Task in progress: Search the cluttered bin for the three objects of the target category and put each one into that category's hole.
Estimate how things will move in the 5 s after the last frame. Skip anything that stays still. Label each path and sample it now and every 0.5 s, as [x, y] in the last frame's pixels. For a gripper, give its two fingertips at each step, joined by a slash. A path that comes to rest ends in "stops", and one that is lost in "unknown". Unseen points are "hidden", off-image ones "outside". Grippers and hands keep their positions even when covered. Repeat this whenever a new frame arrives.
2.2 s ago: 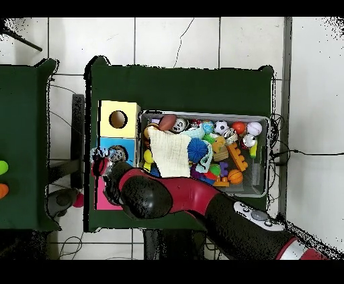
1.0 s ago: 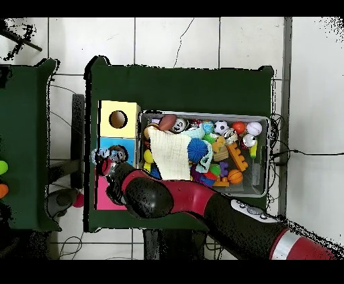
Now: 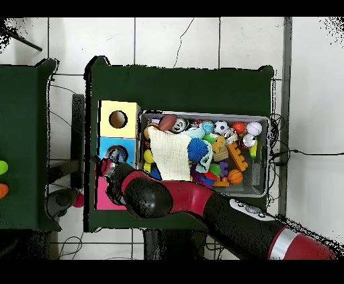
cream cloth: [171, 157] [171, 157] [171, 157] [171, 157] [171, 157] [171, 157] [171, 157] [172, 157] [173, 158] [175, 157] [181, 156]
light blue cloth: [198, 148] [198, 148] [198, 148] [198, 148] [198, 148] [198, 148] [198, 148] [198, 148] [199, 148] [200, 148] [205, 146]
blue spiky ball: [197, 149] [197, 149] [197, 149] [197, 149] [197, 149] [197, 149] [197, 149] [198, 149] [198, 149] [200, 149] [206, 147]
gripper: [100, 156]/[111, 159] [100, 157]/[110, 160] [105, 160]/[115, 162] [123, 168]/[133, 170] [140, 163]/[151, 164] [157, 157]/[168, 157] [168, 159]/[178, 158] [173, 159]/[183, 158] [176, 159]/[185, 157] [182, 155]/[182, 155] [193, 151]/[193, 151]

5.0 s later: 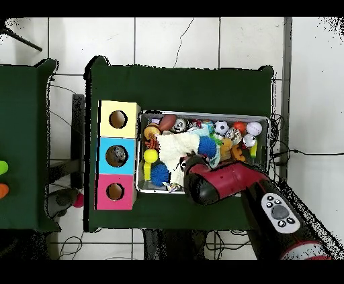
cream cloth: [181, 156] [212, 148] [225, 152] [227, 151] [227, 150] [230, 150] [233, 150] [230, 150] [223, 150] stops
light blue cloth: [205, 146] [218, 141] [223, 141] [221, 142] [220, 142] [219, 141] stops
gripper: [193, 151]/[193, 151] [224, 147]/[224, 147] [241, 149]/[241, 149] [241, 146]/[241, 146] [240, 144]/[240, 144] [251, 144]/[251, 144] [249, 147]/[249, 147] [241, 147]/[243, 147] [231, 146]/[243, 147] [208, 147]/[219, 148] [183, 150]/[194, 150]

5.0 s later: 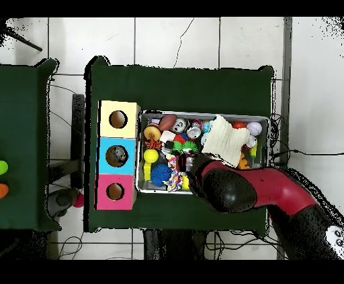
crumpled polka-dot paper: [175, 181] [175, 181] [175, 181] [175, 181] [175, 181] [175, 181] [176, 179] [180, 178] [184, 178] [191, 178] [205, 175]
yellow smiley ball: [188, 182] hidden hidden hidden hidden hidden [188, 181] [192, 181] [196, 181] [201, 182] [200, 182]
small orange basketball: hidden hidden [237, 177] [237, 177] [237, 177] [237, 177] [237, 177] [237, 177] [240, 177] [244, 178] [245, 178]
gripper: [182, 150]/[194, 150] [173, 157]/[184, 156] [177, 166]/[188, 163] [182, 172]/[192, 169] [182, 174]/[192, 172] [168, 173]/[178, 170] [165, 183]/[175, 180] [173, 183]/[182, 180] [177, 184]/[186, 181] [188, 183]/[197, 180] [202, 179]/[212, 176]

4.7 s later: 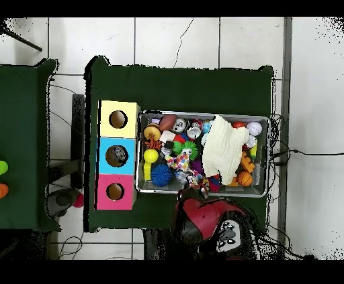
crumpled polka-dot paper: [196, 178] [211, 172] [214, 167] [213, 158] [213, 154] [214, 150] [219, 145] [208, 140] [198, 138] stops
gripper: [192, 183]/[201, 179] [210, 175]/[220, 173] [221, 165]/[221, 165] [220, 157]/[220, 157] [218, 156]/[218, 156] [220, 148]/[220, 148] [226, 146]/[226, 146] [219, 146]/[231, 146] [216, 143]/[228, 143] [202, 149]/[213, 148] [197, 160]/[207, 158]

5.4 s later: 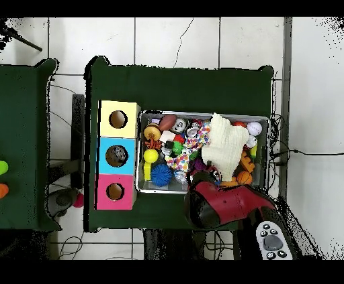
cream cloth: [225, 146] [226, 146] [229, 144] [229, 144] [230, 144] [231, 144] [233, 145] [232, 145] [231, 144] [218, 143] [197, 145]
light blue cloth: hidden hidden hidden hidden hidden [219, 142] [219, 143] [218, 143] [213, 143] [199, 142] [180, 142]
crumpled polka-dot paper: [198, 138] [198, 138] [198, 138] [198, 138] [198, 138] [199, 141] [200, 143] [200, 143] [197, 139] [189, 126] [182, 115]
gripper: [199, 164]/[210, 161] [209, 164]/[220, 162] [216, 159]/[226, 157] [217, 159]/[227, 157] [218, 160]/[228, 158] [221, 164]/[231, 163] [220, 162]/[230, 160] [224, 159]/[224, 159] [216, 156]/[216, 156] [197, 150]/[197, 150] [166, 151]/[166, 151]

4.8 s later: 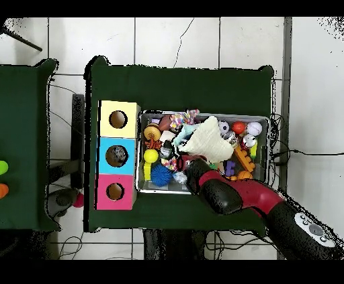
cream cloth: [207, 143] [187, 147] [186, 148] [187, 148] [188, 149] [190, 149] [192, 151] [191, 153] [190, 153] [191, 154] [196, 156]
light blue cloth: [188, 141] [172, 143] [170, 144] [171, 144] [172, 145] [174, 147] [175, 149] [173, 152] [170, 153] [171, 154] [174, 157]
crumpled polka-dot paper: [184, 118] [181, 111] [181, 110] [181, 110] [180, 105] [178, 98] stops
gripper: [176, 148]/[176, 148] [161, 154]/[161, 154] [163, 155]/[163, 155] [164, 156]/[164, 156] [166, 156]/[166, 156] [171, 158]/[171, 158] [174, 161]/[174, 161] [173, 165]/[173, 165] [174, 166]/[174, 166] [178, 166]/[179, 166] [185, 170]/[185, 170]

